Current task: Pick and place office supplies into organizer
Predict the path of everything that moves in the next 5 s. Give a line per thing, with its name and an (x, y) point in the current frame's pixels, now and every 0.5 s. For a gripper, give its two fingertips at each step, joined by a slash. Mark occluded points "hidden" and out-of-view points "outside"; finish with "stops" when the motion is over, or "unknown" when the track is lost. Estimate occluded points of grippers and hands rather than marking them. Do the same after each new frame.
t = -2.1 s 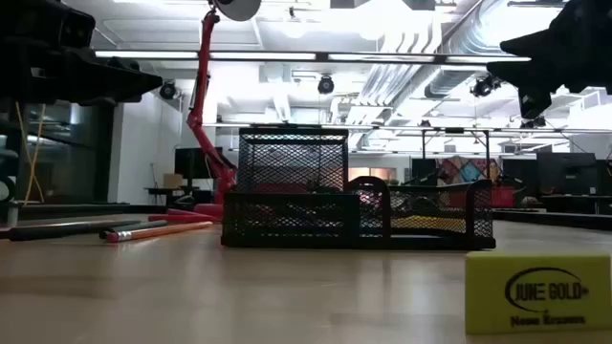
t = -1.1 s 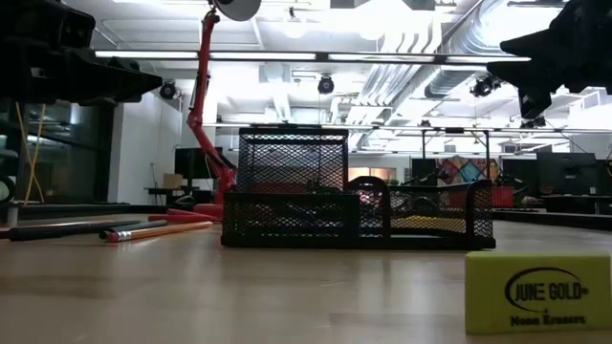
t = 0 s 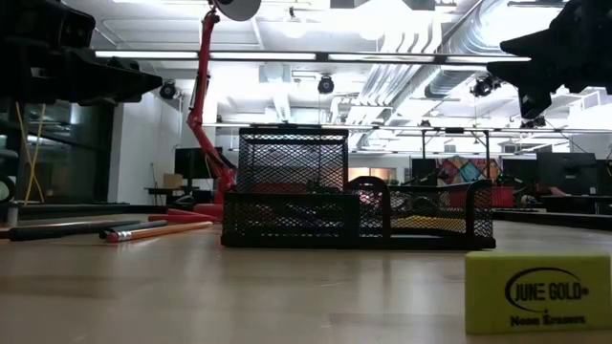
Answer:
robot's left gripper: (160, 71)/(143, 69) (162, 49)/(146, 44) outside outside (164, 65)/(151, 41) (160, 66)/(153, 53) (161, 66)/(157, 59) (164, 70)/(162, 64) outside outside outside
robot's right gripper: (501, 51)/(488, 68) (488, 32)/(483, 54) (495, 63)/(492, 81) (478, 85)/(479, 106) (478, 87)/(478, 107) (478, 85)/(478, 106) (482, 63)/(479, 86) (470, 39)/(467, 69) (420, 68)/(421, 98) (377, 17)/(381, 65) (394, 97)/(399, 146)

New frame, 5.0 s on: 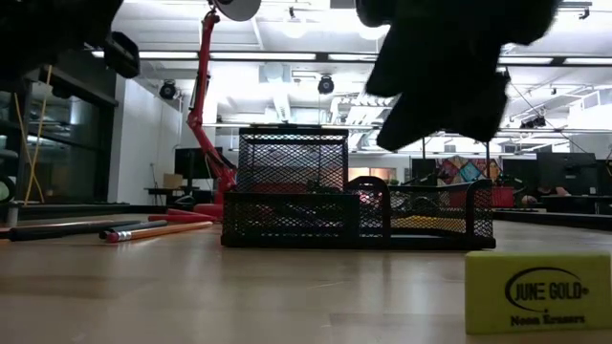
yellow eraser: (538, 292) (538, 292) (538, 292) (538, 292) (519, 293) (421, 210) (304, 111) (290, 169) (267, 169) (283, 191) (299, 224)
robot's left gripper: outside (139, 2)/(139, 2) (144, 16)/(144, 16) (144, 21)/(144, 21) (145, 25)/(145, 25) (148, 60)/(148, 60) stops
robot's right gripper: (394, 97)/(399, 146) (534, 66)/(479, 158) outside/(520, 246) outside/(535, 308) (554, 325)/(548, 324) (375, 90)/(375, 90) (318, 110)/(318, 110) (306, 166)/(306, 166) (284, 165)/(284, 165) (296, 176)/(299, 176) (275, 166)/(286, 173)

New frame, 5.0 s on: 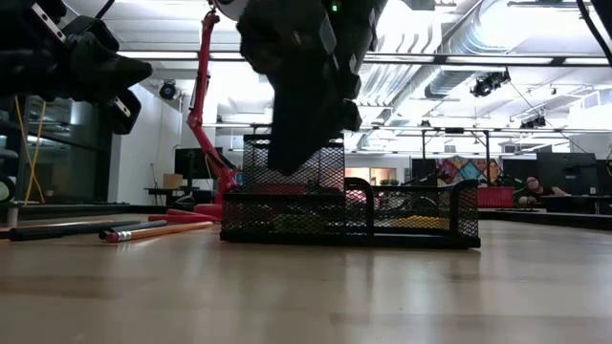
robot's left gripper: (149, 60)/(149, 60) (132, 57)/(132, 57) (135, 45)/(135, 45) outside outside outside outside outside outside outside outside
robot's right gripper: (275, 166)/(286, 173) (262, 123)/(273, 134) (277, 112)/(287, 122) (298, 120)/(307, 129) (331, 12)/(333, 26) (371, 4)/(370, 15) (366, 12)/(369, 24) stops

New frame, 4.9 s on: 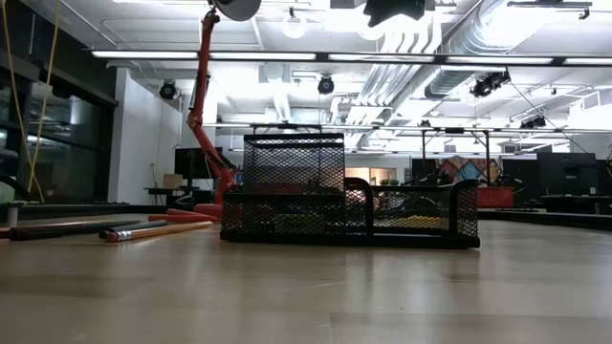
robot's left gripper: outside outside outside outside outside outside outside (23, 59)/(16, 45) (34, 106)/(24, 90) outside outside
robot's right gripper: (367, 16)/(370, 26) (365, 15)/(368, 25) (365, 14)/(368, 25) (365, 17)/(368, 27) (363, 17)/(367, 26) (363, 16)/(366, 26) (361, 14)/(364, 24) (367, 17)/(370, 27) (370, 14)/(372, 25) (377, 32)/(376, 45) (371, 24)/(370, 37)

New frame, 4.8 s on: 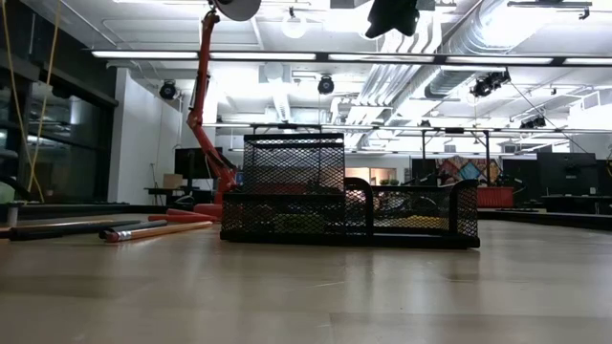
robot's left gripper: outside outside outside outside outside outside (26, 205)/(19, 205) (181, 80)/(182, 74) (279, 56)/(283, 48) (283, 96)/(287, 88) (282, 117)/(288, 109)
robot's right gripper: (371, 25)/(370, 37) (366, 22)/(366, 35) (362, 56)/(362, 69) (367, 47)/(366, 62) (360, 42)/(359, 58) (359, 43)/(359, 58) (357, 44)/(356, 58) outside outside outside outside

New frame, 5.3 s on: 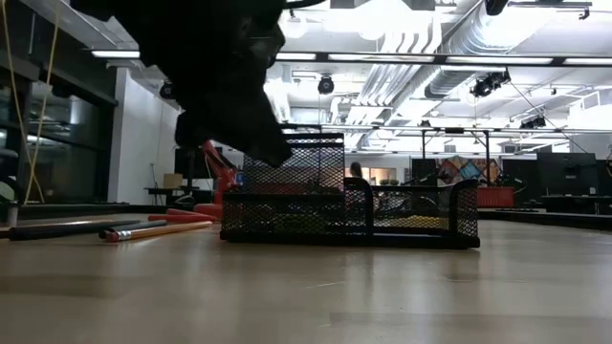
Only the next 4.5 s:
robot's left gripper: (289, 150)/(292, 146) (291, 171)/(298, 165) (295, 169)/(310, 154) (295, 169)/(309, 156) (296, 168)/(311, 155) (299, 167)/(315, 153) (274, 170)/(290, 159) (286, 163)/(299, 154) (282, 168)/(311, 147) (258, 185)/(303, 152)

